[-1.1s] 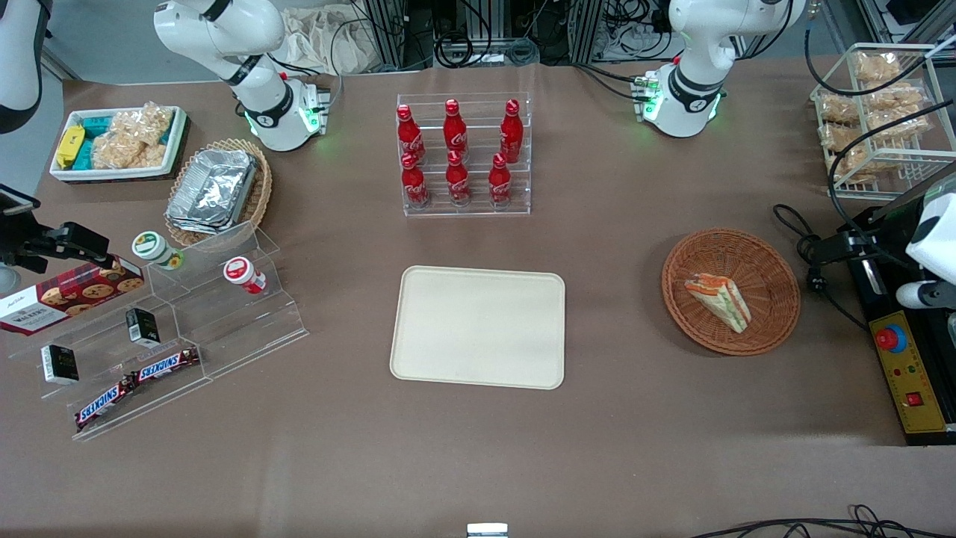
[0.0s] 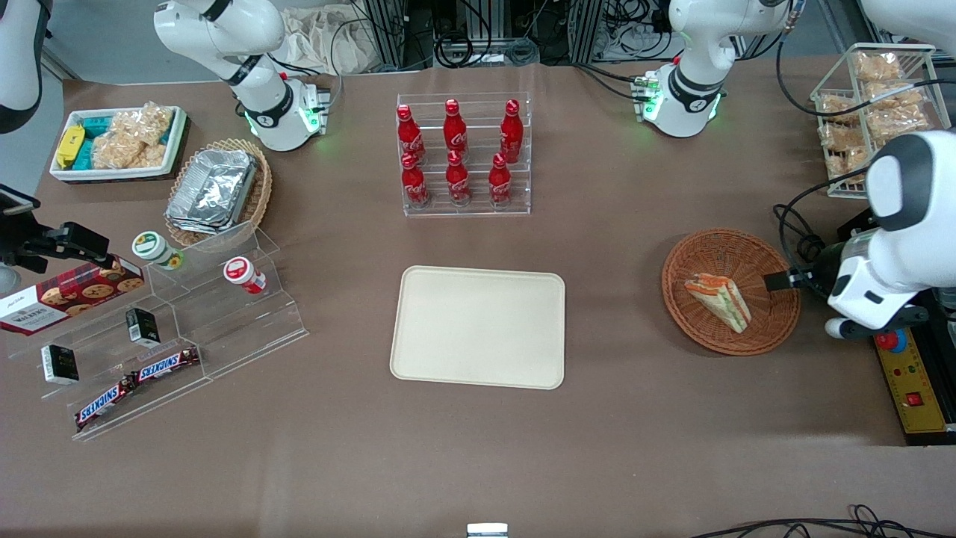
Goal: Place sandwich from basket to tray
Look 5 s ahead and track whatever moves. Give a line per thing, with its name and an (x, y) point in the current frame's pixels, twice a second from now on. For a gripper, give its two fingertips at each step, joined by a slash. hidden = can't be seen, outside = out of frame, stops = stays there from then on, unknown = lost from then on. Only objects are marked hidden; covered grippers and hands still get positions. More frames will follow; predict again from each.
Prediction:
wrapped triangular sandwich: (720, 300) (720, 300) (720, 300) (720, 300) (720, 300) (720, 300) (720, 300) (705, 295) (687, 289) (668, 283) hidden
gripper: (767, 286)/(813, 275) (741, 304)/(773, 280) (729, 308)/(757, 283) (725, 315)/(752, 289) (732, 321)/(757, 294) (725, 320)/(749, 293) (718, 318)/(739, 295) (726, 301)/(732, 295) (745, 290)/(751, 285) (670, 288)/(677, 285) (582, 318)/(589, 317)

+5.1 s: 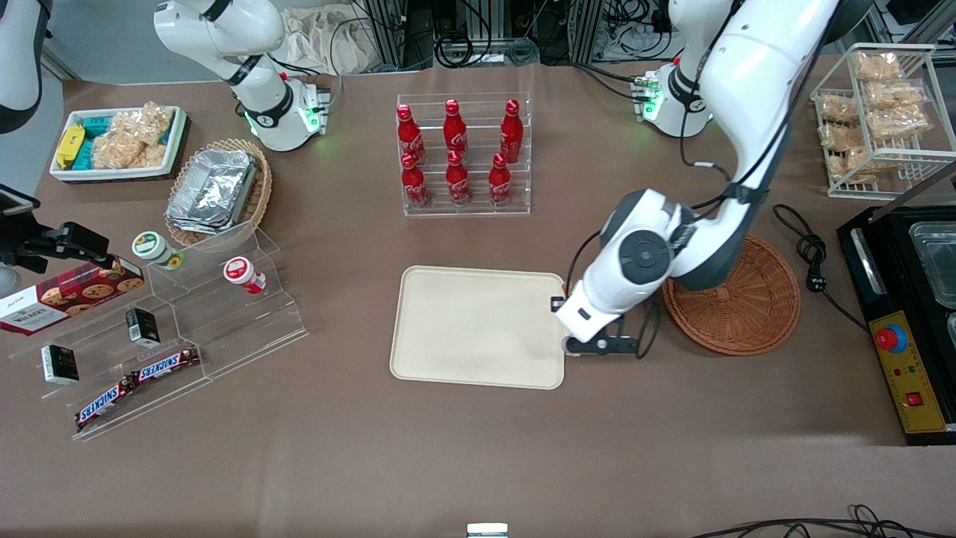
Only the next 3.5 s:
gripper: (571, 320)/(577, 320) (536, 329)/(543, 329) (530, 331)/(544, 332) (557, 306)/(602, 306) (661, 284)/(714, 284) (761, 265)/(819, 270) (799, 254)/(858, 255) (814, 254)/(874, 253)

